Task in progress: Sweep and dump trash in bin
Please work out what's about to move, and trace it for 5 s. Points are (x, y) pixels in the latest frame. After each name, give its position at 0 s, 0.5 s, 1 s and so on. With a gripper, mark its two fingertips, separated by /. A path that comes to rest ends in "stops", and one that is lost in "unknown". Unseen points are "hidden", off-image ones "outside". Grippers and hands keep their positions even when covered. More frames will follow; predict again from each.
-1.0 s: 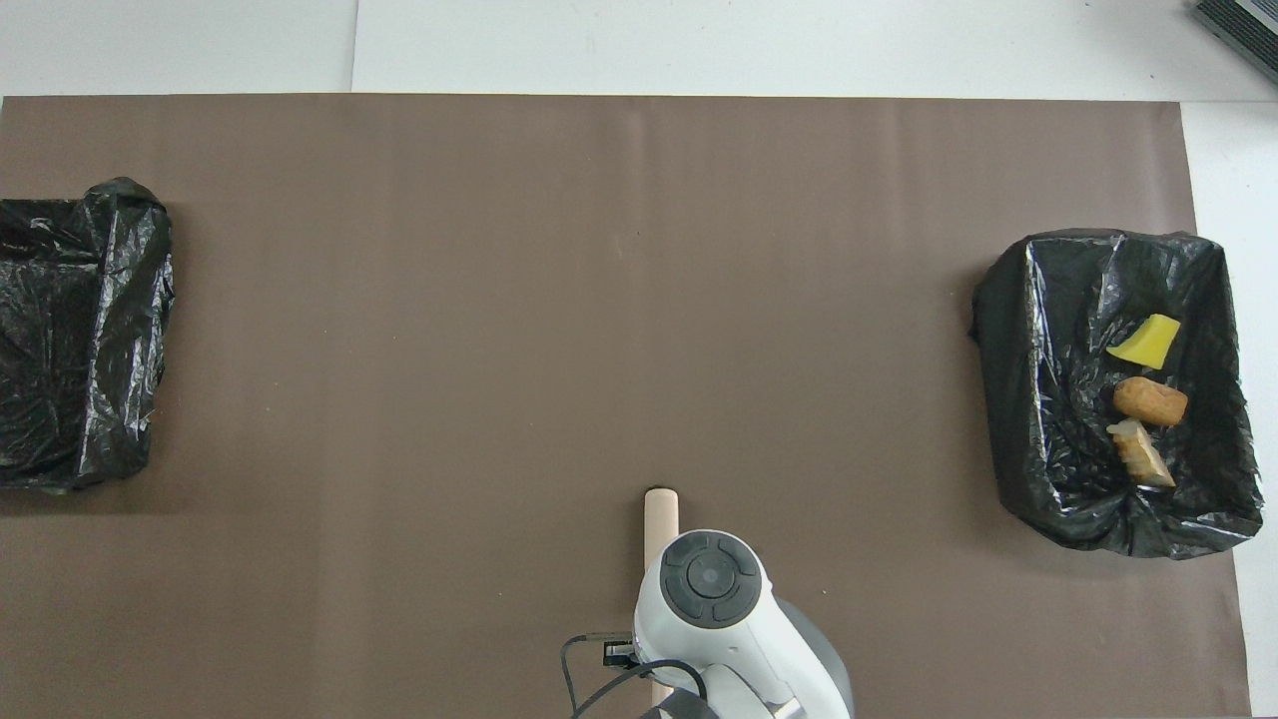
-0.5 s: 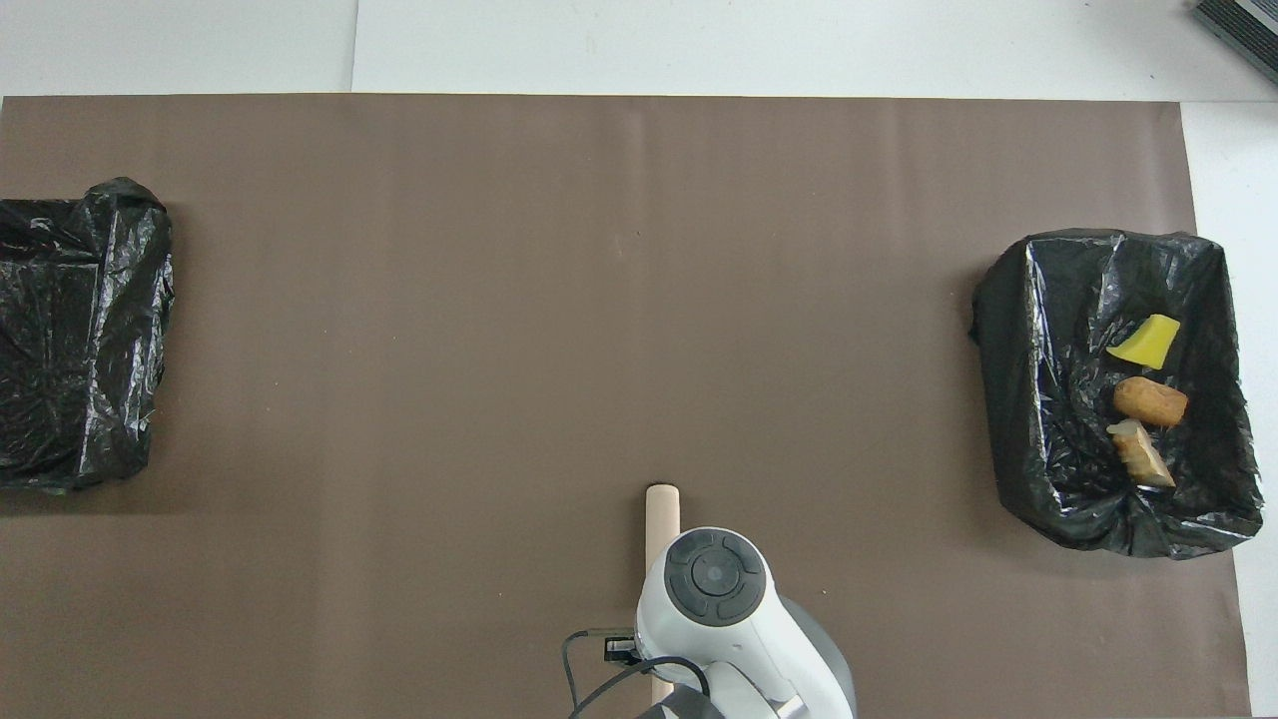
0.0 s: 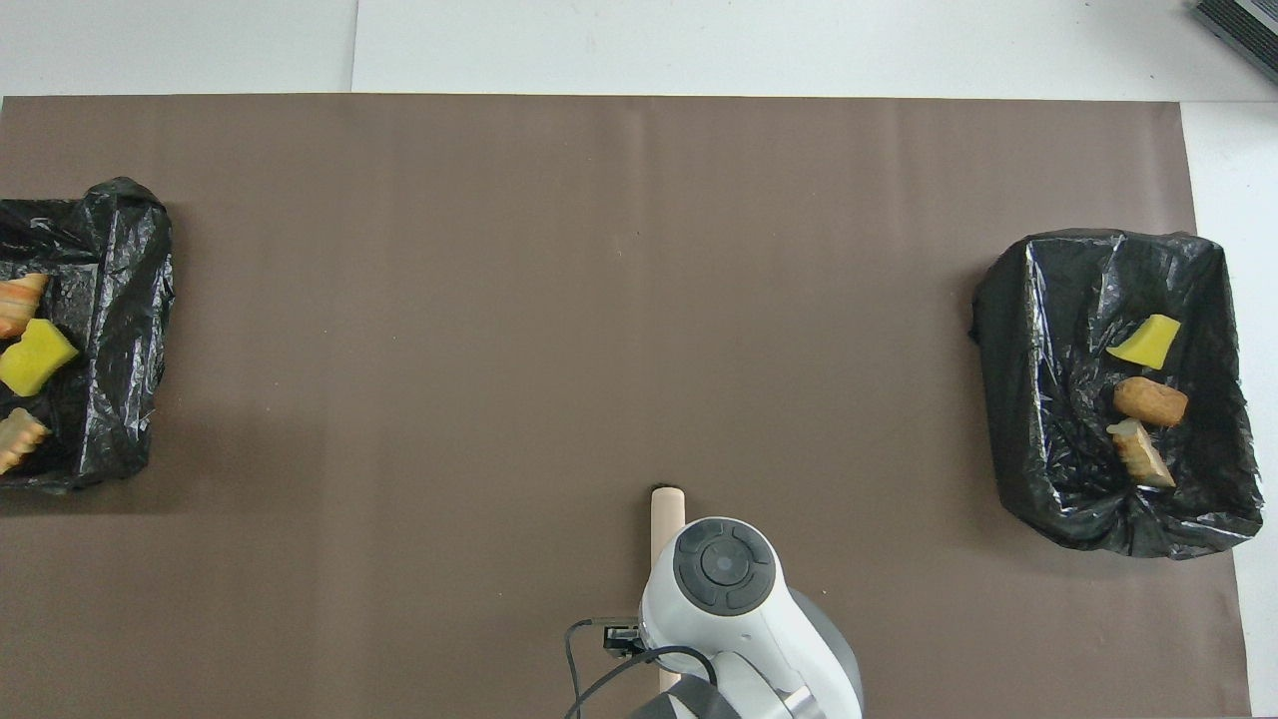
beige dustpan: hidden hidden (58, 286) (349, 289) (542, 318) (624, 301) (645, 296) (647, 296) (641, 316) stops
robot's left gripper: outside outside outside (296, 334)/(282, 309) (481, 387)/(459, 371) (611, 378)/(587, 370) (653, 365)/(627, 364) (653, 371)/(628, 371) (655, 380)/(609, 378) (569, 303)/(482, 313) (316, 255)/(208, 252)
robot's right gripper: (690, 650)/(641, 648) (753, 574)/(672, 565) (796, 532)/(707, 521) (995, 434)/(898, 422) (1183, 386)/(1078, 377) (1240, 351)/(1134, 339) (1254, 353)/(1149, 339) (1258, 351)/(1151, 340) outside/(1182, 353) stops

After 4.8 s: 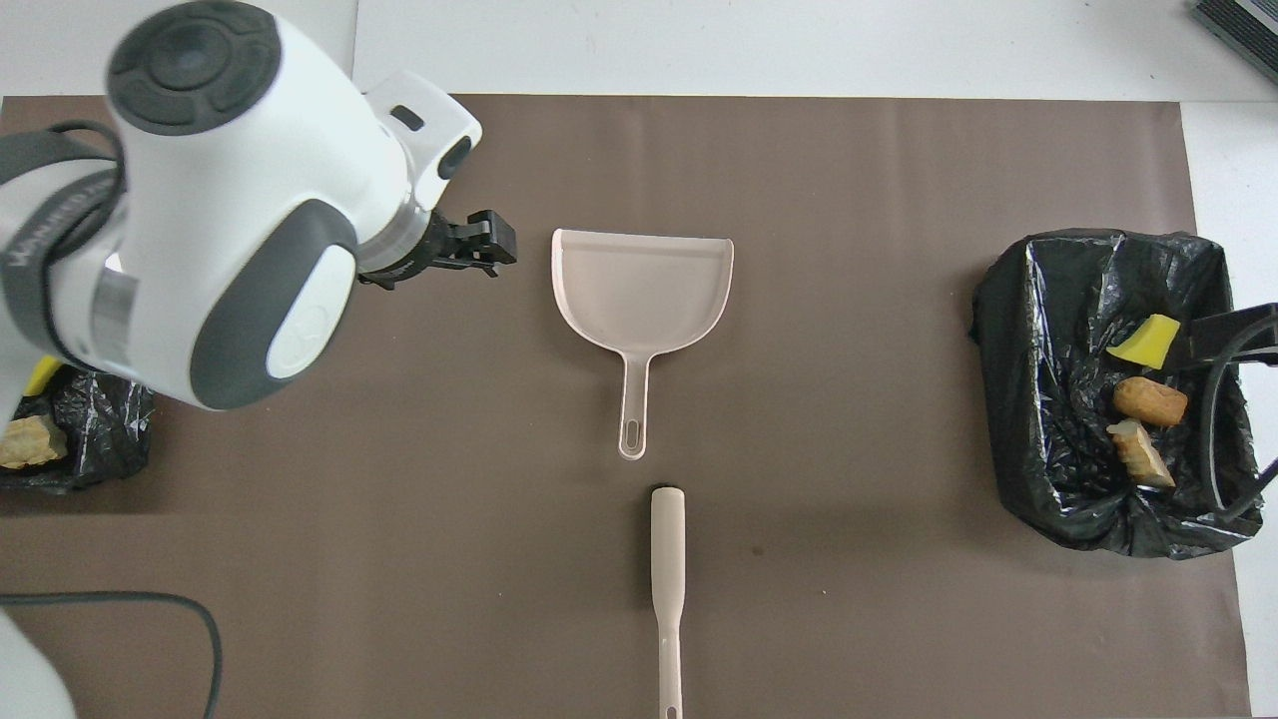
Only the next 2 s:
robot's left gripper: (417, 253)/(316, 260) (124, 314)/(1, 293) (55, 363)/outside (48, 385)/outside (46, 396)/outside

